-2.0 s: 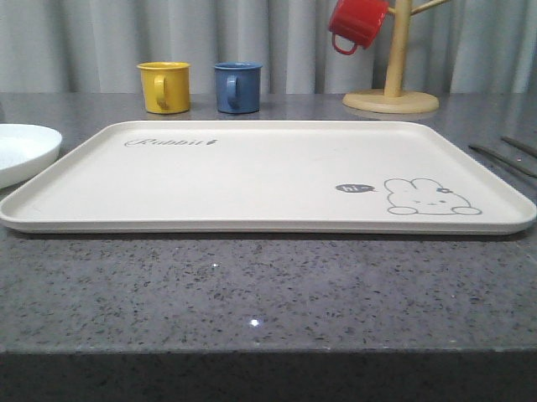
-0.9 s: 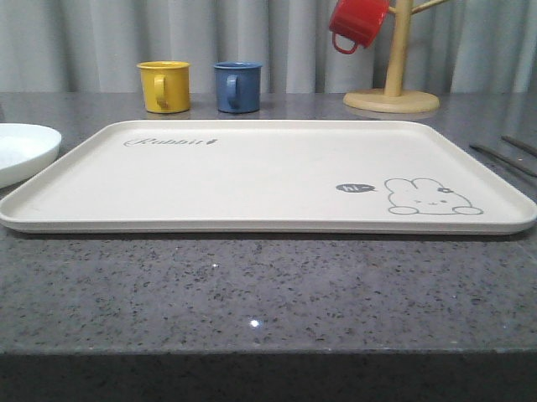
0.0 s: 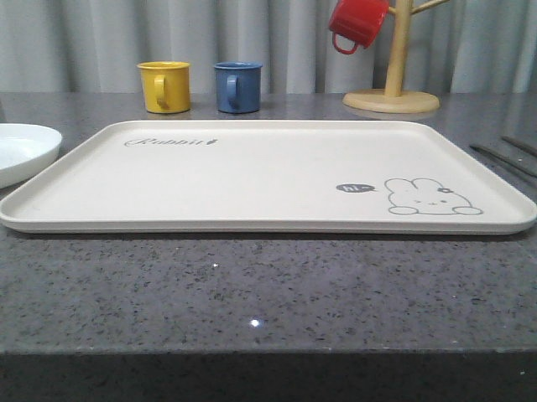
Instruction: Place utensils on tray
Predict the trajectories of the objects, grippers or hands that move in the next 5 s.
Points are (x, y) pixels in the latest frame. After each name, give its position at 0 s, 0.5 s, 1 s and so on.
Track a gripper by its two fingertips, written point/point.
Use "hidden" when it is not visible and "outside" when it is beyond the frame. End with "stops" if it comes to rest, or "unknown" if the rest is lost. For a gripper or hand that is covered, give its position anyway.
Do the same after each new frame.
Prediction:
white round plate: (22, 153) (22, 153) (22, 153) (22, 153) (22, 153) (23, 152) (47, 89) (137, 128) (170, 166) (171, 171) (171, 172)
robot's left gripper: outside outside outside outside outside outside outside (88, 114)/(89, 114) (95, 131)/(104, 129) (76, 47)/(98, 45) outside

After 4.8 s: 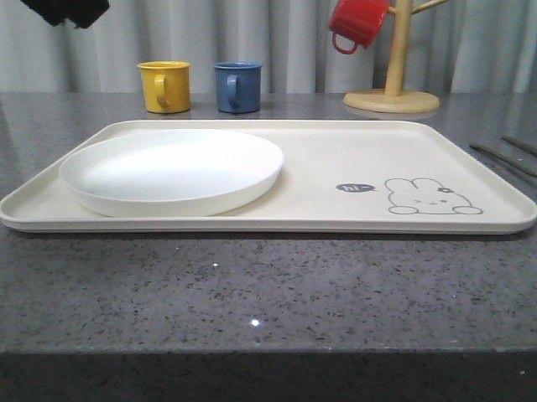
metal fork: (506, 162) (506, 162) (506, 162) (506, 162) (506, 162) (503, 162) (479, 132) (407, 130) (355, 172) stops
robot's left gripper: outside/(84, 0) outside outside stops
robot's right gripper: outside outside outside outside outside (533, 173)/outside (534, 118)/outside (394, 118)/(402, 119) (351, 156)/(358, 158) (338, 149)/(368, 158) outside

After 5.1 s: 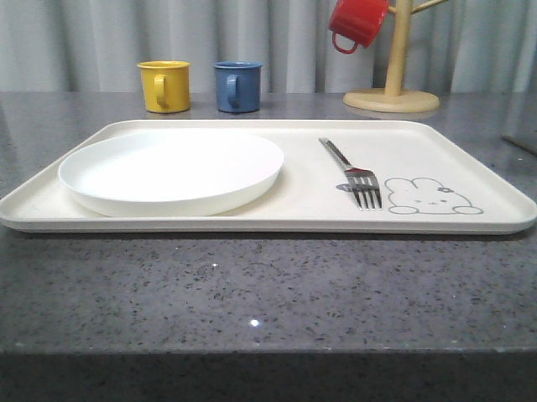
pair of metal chopsticks: (521, 146) (521, 146) (522, 146) (500, 152) (460, 162) (420, 172) (404, 177) stops
robot's right gripper: outside outside outside outside (418, 121)/(432, 125) (404, 159)/(422, 165) (418, 124)/(447, 131) outside outside outside (507, 106)/(514, 107)

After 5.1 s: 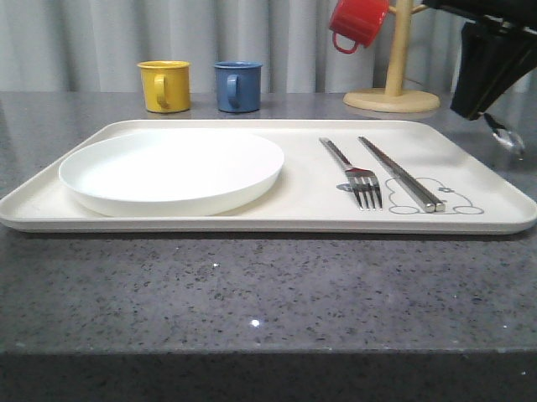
metal spoon: (484, 118) (436, 169) stops
robot's right gripper: (476, 108)/(483, 110) (427, 159)/(435, 161) (440, 108)/(468, 113) outside outside outside outside outside outside outside outside

